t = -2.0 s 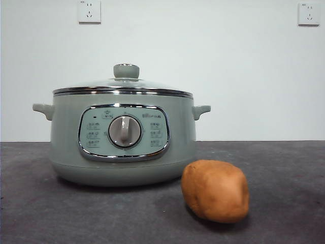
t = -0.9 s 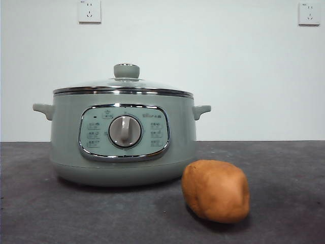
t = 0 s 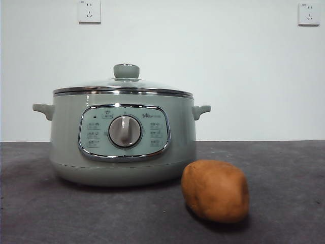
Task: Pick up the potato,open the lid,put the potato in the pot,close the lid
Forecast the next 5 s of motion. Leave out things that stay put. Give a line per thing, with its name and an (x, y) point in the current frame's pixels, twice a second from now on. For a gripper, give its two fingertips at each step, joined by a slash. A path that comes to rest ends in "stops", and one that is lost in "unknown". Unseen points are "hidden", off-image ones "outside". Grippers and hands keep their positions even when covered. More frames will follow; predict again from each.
orange-brown potato: (215, 191) (215, 191) (215, 191) (215, 191) (215, 191) (237, 137) (262, 91) (265, 83) (235, 52) (145, 50) hidden
glass pot lid with knob: (123, 84) (123, 84) (123, 84) (123, 84) (123, 84) (123, 84) (123, 84) (123, 84) (107, 71) (39, 26) (10, 39)
left gripper: outside (18, 4)/(53, 0) (26, 28)/(61, 0) (29, 38)/(66, 0) (35, 37)/(71, 0) (48, 43)/(84, 13) (110, 65)/(143, 50) (115, 77)/(145, 73) (99, 63)/(122, 62) (29, 10)/(52, 11) (0, 19)/(2, 18)
right gripper: outside outside (243, 77)/(305, 121) (190, 156)/(259, 173) (187, 201)/(247, 198) (207, 145)/(266, 138) (229, 98)/(292, 95) (232, 91)/(296, 87) (205, 59)/(264, 57) (123, 56)/(161, 61) (114, 117)/(151, 120)

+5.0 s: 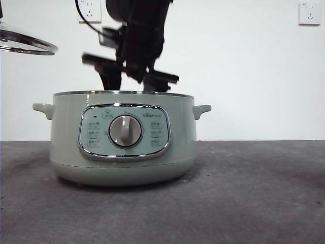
glass pot lid with knob: (10, 39) (13, 38) (23, 37) (70, 58) (121, 78) (124, 82) stops
left gripper: (0, 19)/(2, 18) (0, 19)/(8, 17) (2, 20)/(25, 20) (59, 40)/(87, 41) (111, 68)/(138, 66) (116, 76)/(141, 74) (115, 78)/(140, 76) (114, 77)/(140, 74) outside outside outside
right gripper: (115, 116)/(151, 119) (106, 129)/(155, 133) (99, 45)/(149, 57) (203, 14)/(251, 24) outside outside outside outside outside outside outside

